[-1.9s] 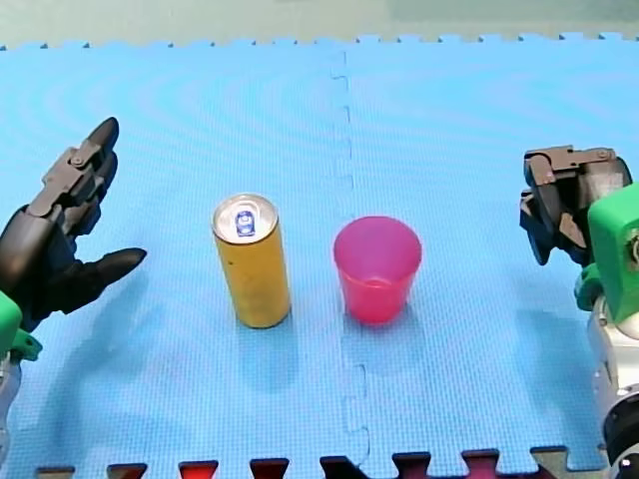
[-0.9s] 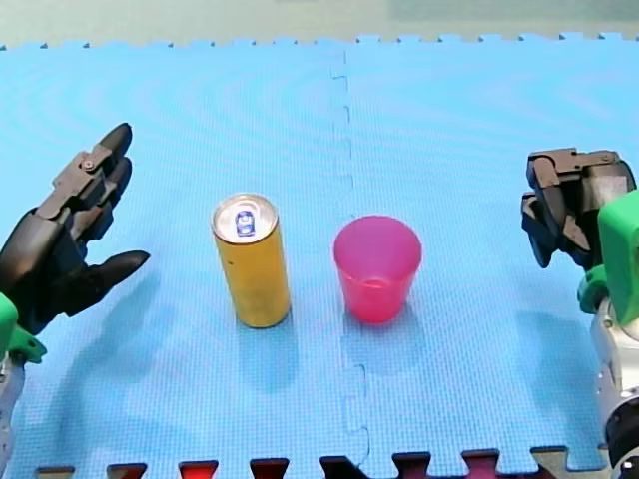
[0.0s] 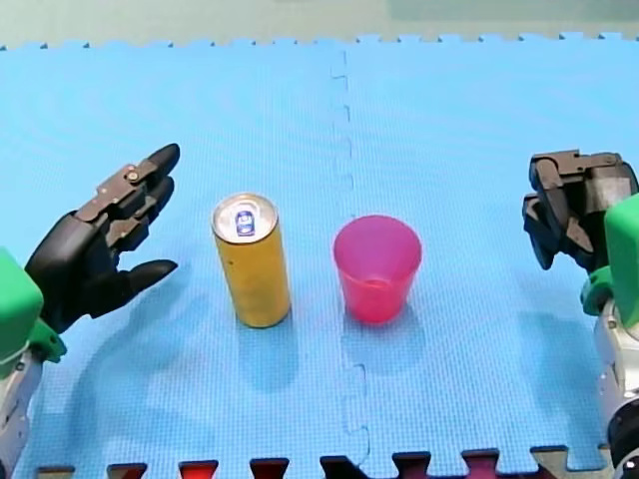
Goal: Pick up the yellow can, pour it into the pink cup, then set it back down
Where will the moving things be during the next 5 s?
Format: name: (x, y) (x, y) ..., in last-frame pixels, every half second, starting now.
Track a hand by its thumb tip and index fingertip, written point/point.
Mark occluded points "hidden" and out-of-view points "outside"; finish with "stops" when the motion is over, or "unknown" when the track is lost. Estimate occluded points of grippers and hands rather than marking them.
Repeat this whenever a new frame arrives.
left robot hand: (176, 264)/(177, 147) (192, 270)/(197, 151) (203, 276)/(211, 159) (214, 279)/(224, 164) (222, 283)/(234, 167) (231, 290)/(244, 179) (238, 293)/(253, 182) (235, 289)/(250, 177) (228, 276)/(241, 165) (230, 274)/(242, 164) (238, 280)/(251, 172)
right robot hand: (546, 267)/(561, 241) (551, 268)/(564, 241) (553, 268)/(567, 240) (554, 267)/(568, 239) (556, 266)/(571, 238) (558, 266)/(573, 237) (559, 267)/(575, 238) (560, 269)/(578, 241) (562, 271)/(581, 244) stops

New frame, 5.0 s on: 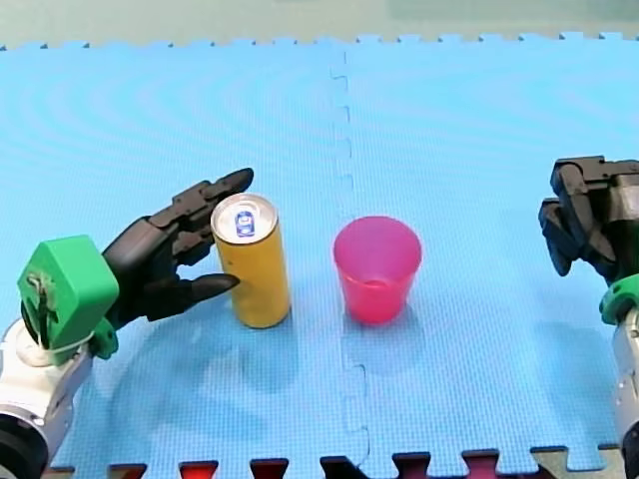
yellow can: (253, 260) (253, 260) (254, 259) (252, 253) (250, 248) (249, 246) (246, 245) (242, 243) (242, 242) (242, 244) (238, 225)
left robot hand: (238, 280)/(251, 172) (244, 278)/(257, 172) (251, 276)/(263, 173) (258, 253)/(257, 169) (260, 240)/(251, 167) (258, 238)/(247, 165) (253, 237)/(244, 165) (248, 238)/(243, 166) (245, 241)/(243, 166) (245, 242)/(242, 167) (241, 224)/(237, 148)
right robot hand: (563, 274)/(584, 247) (564, 275)/(585, 248) (566, 275)/(586, 248) (567, 277)/(587, 250) (568, 276)/(588, 250) (568, 277)/(588, 251) (565, 274)/(584, 248) (561, 268)/(579, 241) (559, 265)/(576, 236) (558, 268)/(574, 239) (557, 268)/(572, 240)

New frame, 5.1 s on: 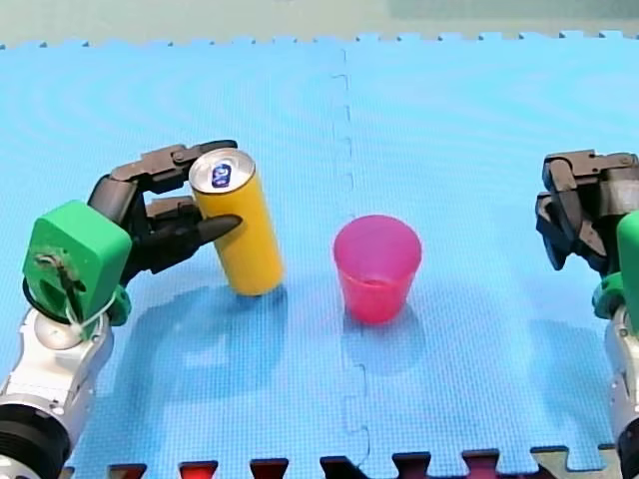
yellow can: (238, 221) (236, 216) (235, 194) (237, 172) (249, 146) (268, 141) (291, 140) (305, 138) (303, 137) (296, 142) (290, 141)
left robot hand: (240, 220)/(236, 144) (239, 215)/(235, 140) (240, 195)/(234, 117) (246, 175)/(237, 94) (263, 149)/(251, 67) (285, 144)/(274, 63) (313, 153)/(305, 66) (333, 169)/(332, 70) (338, 177)/(341, 74) (332, 185)/(338, 84) (326, 186)/(336, 85)
right robot hand: (557, 268)/(572, 241) (557, 269)/(570, 241) (552, 269)/(565, 240) (548, 268)/(560, 239) (547, 267)/(559, 238) (546, 264)/(558, 237) (541, 264)/(554, 237) (540, 262)/(560, 236) (541, 267)/(557, 243) stops

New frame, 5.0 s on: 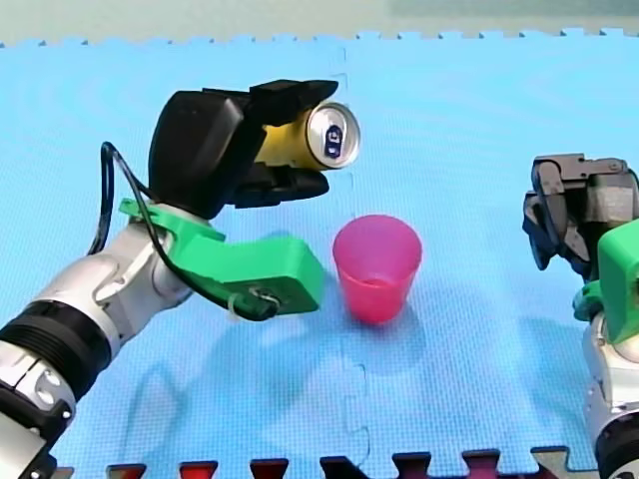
yellow can: (290, 141) (291, 129) (294, 125) (297, 122) (293, 124) (268, 127) (265, 137) (247, 168) (245, 180) (240, 185) (224, 192)
left robot hand: (326, 186)/(336, 85) (327, 177)/(342, 75) (327, 177)/(348, 77) (327, 177)/(353, 79) (323, 179)/(346, 80) (310, 161)/(302, 56) (302, 164)/(277, 63) (269, 185)/(239, 95) (251, 189)/(229, 104) (238, 190)/(220, 108) (228, 201)/(208, 117)
right robot hand: (541, 268)/(556, 244) (540, 268)/(555, 243) (542, 268)/(556, 243) (543, 267)/(556, 243) (545, 267)/(558, 243) (547, 270)/(561, 246) (552, 270)/(566, 246) (554, 271)/(569, 246) (554, 270)/(570, 244) stops

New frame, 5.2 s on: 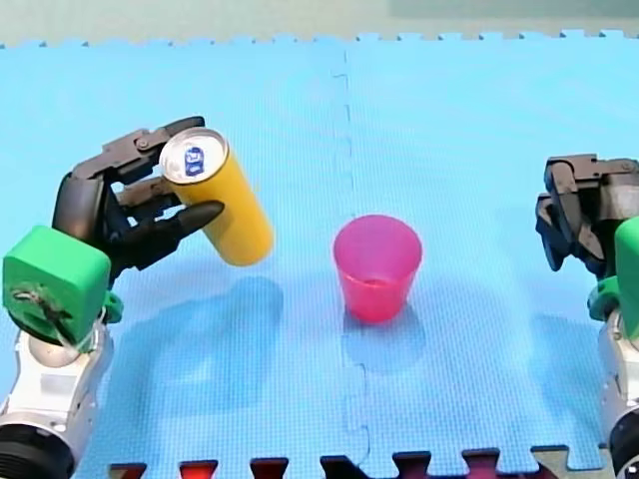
yellow can: (217, 196) (178, 210) (175, 222) (172, 233) (175, 236) (179, 239) stops
left robot hand: (223, 206)/(203, 121) (189, 216)/(161, 136) (187, 227)/(158, 149) (186, 237)/(156, 160) (190, 240)/(158, 165) (193, 242)/(160, 170) (199, 252)/(163, 175) (204, 263)/(156, 175) (207, 273)/(151, 176) (189, 271)/(142, 176) (170, 266)/(132, 175)
right robot hand: (555, 269)/(572, 242) (559, 271)/(576, 243) (564, 269)/(582, 241) (569, 267)/(587, 239) (572, 267)/(590, 239) (575, 267)/(593, 238) stops

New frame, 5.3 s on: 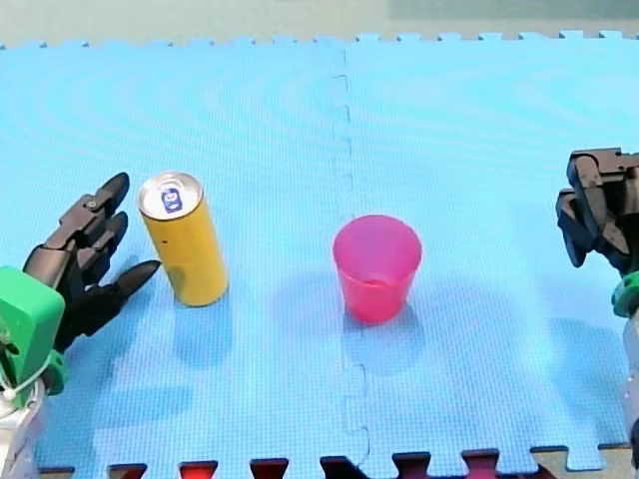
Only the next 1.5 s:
left robot hand: (158, 263)/(126, 175) (144, 271)/(109, 184) (134, 273)/(96, 188) (132, 275)/(96, 187)

